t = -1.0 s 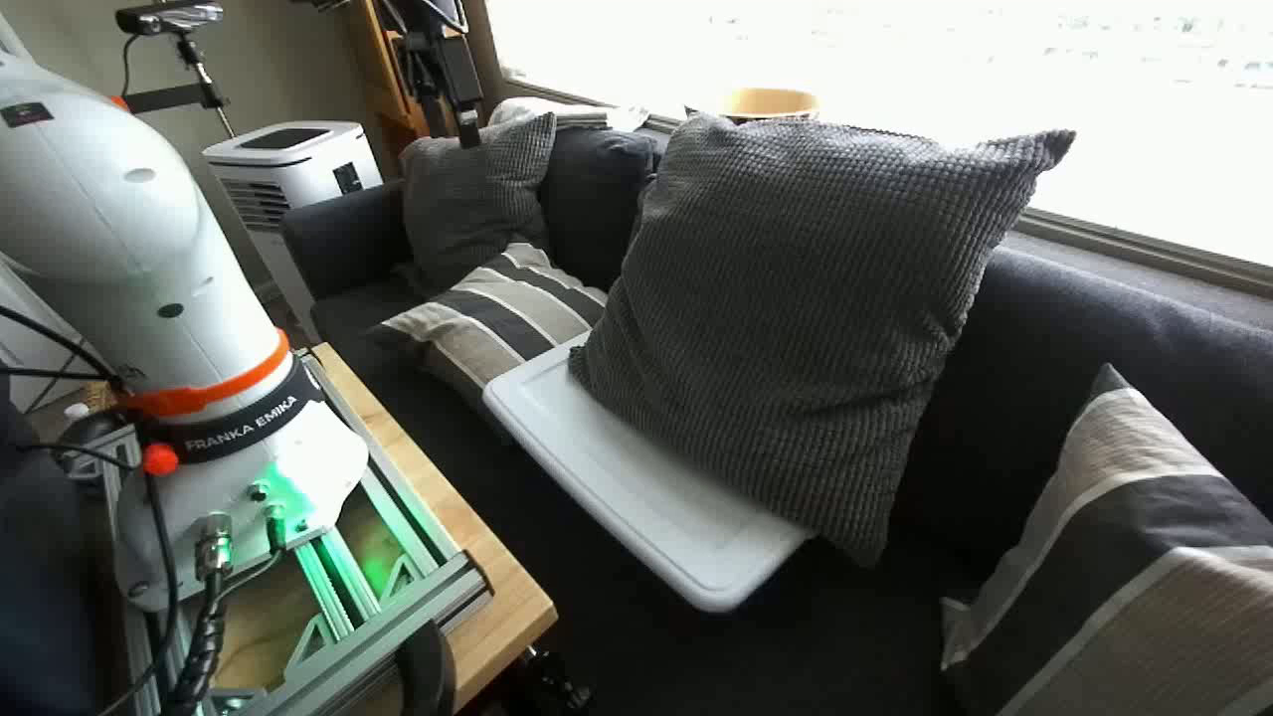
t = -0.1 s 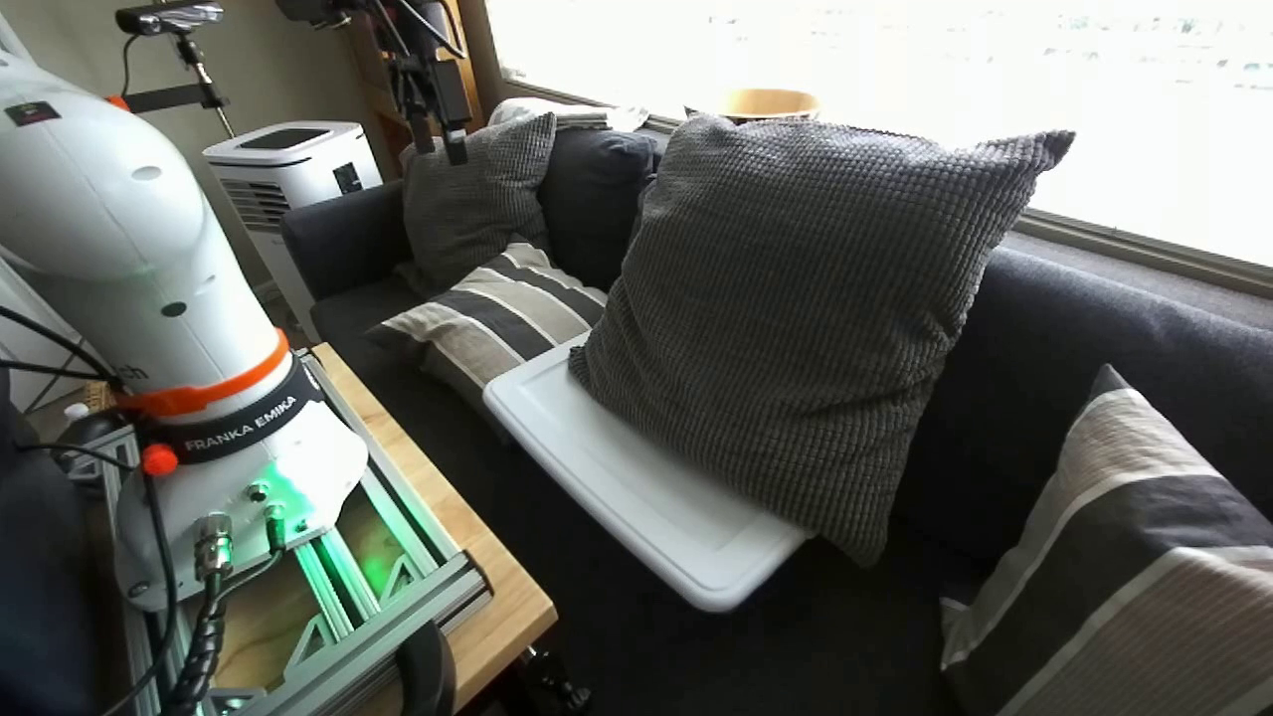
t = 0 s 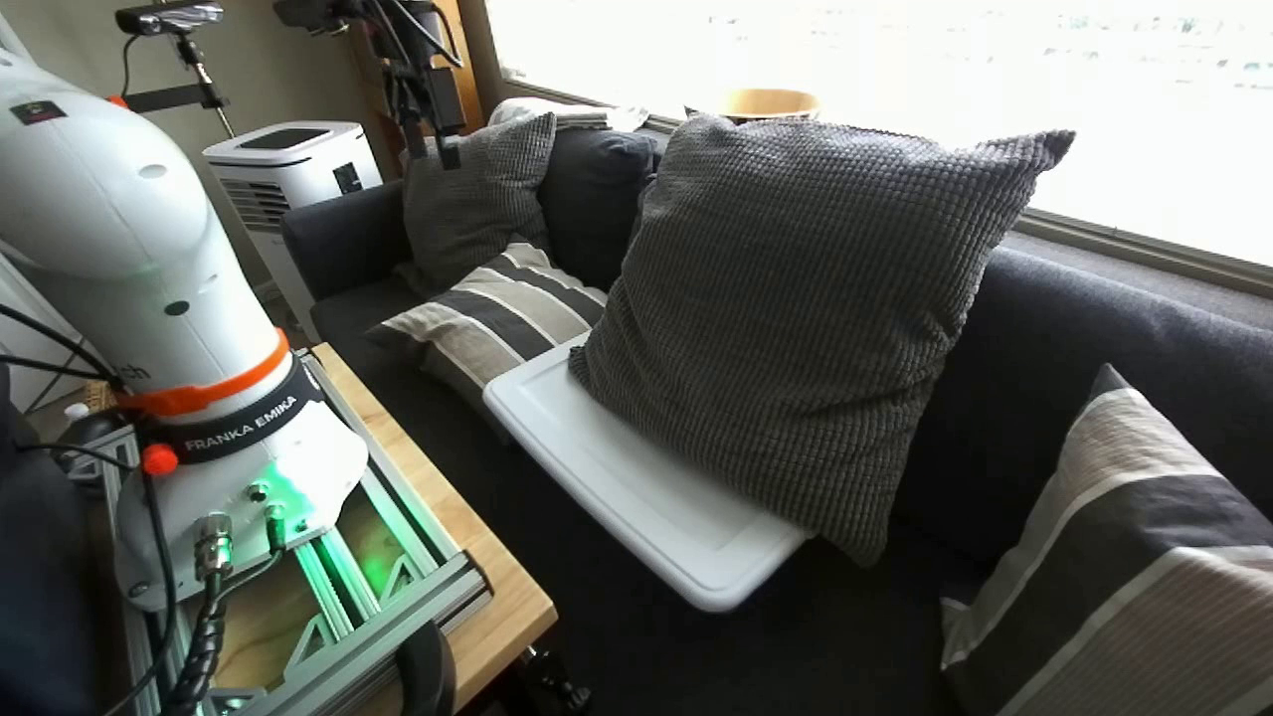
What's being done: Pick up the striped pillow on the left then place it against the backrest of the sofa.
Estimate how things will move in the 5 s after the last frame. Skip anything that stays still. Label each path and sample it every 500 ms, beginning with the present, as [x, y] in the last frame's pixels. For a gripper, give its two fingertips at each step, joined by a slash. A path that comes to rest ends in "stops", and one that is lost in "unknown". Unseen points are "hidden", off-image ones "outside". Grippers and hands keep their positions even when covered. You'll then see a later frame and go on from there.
gripper: [453, 170]/[422, 161] [429, 204]/[387, 193] [461, 214]/[410, 209] [512, 225]/[464, 226] [530, 264]/[491, 270] [531, 264]/[493, 270] [531, 264]/[493, 270] [543, 258]/[510, 267] [561, 282]/[535, 293] [566, 300]/[546, 311] [557, 305]/[551, 308]

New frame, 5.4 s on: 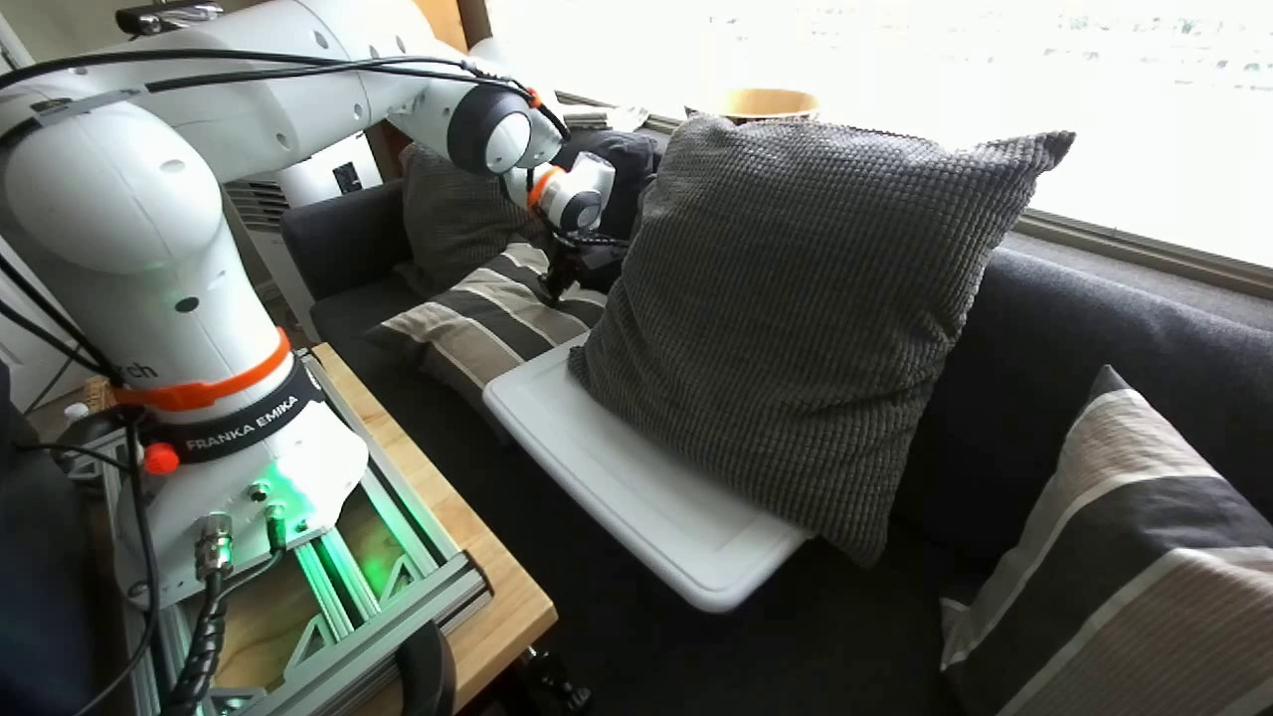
striped pillow: [509, 330] [511, 323] [517, 301] [526, 272] [544, 231] [566, 214] [582, 231] [588, 240] stops
gripper: [552, 305]/[551, 305] [555, 278]/[555, 278] [554, 241]/[553, 242] [549, 213]/[548, 213] [540, 146]/[540, 146] [551, 110]/[551, 111] [586, 177]/[586, 178] [590, 202]/[587, 209] [575, 152]/[557, 174] [592, 116]/[555, 141] [592, 135]/[546, 154]

